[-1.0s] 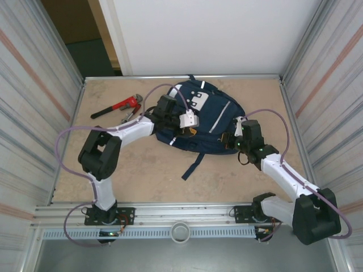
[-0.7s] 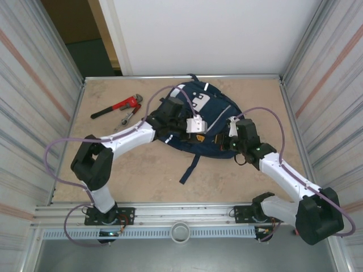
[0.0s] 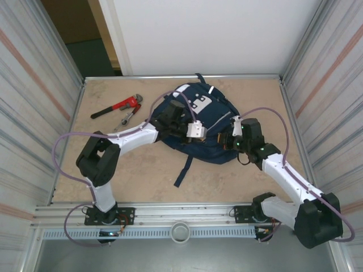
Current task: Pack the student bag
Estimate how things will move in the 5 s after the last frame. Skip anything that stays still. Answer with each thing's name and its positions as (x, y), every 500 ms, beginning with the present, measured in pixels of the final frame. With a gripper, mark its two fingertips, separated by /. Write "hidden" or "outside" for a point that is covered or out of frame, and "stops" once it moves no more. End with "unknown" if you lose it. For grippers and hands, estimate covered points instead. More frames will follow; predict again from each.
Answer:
navy blue backpack: (196, 124) (193, 126) (191, 129) (191, 128) (188, 129) stops
left gripper: (205, 141)/(203, 138) (200, 143)/(198, 141) (195, 146)/(192, 144) (185, 139)/(184, 137) (192, 140)/(190, 139) (191, 139)/(190, 137) (189, 137)/(188, 135) (191, 143)/(189, 139) (187, 149)/(185, 142) (165, 145)/(164, 137) (143, 140)/(143, 131)
right gripper: (218, 138)/(218, 141) (209, 140)/(210, 143) (201, 142)/(202, 145) (209, 138)/(210, 141) (203, 140)/(204, 142) (204, 133)/(205, 136) (211, 125)/(212, 127) (224, 118)/(225, 120) (224, 117)/(225, 120) (230, 121)/(230, 127) (236, 125)/(235, 133)

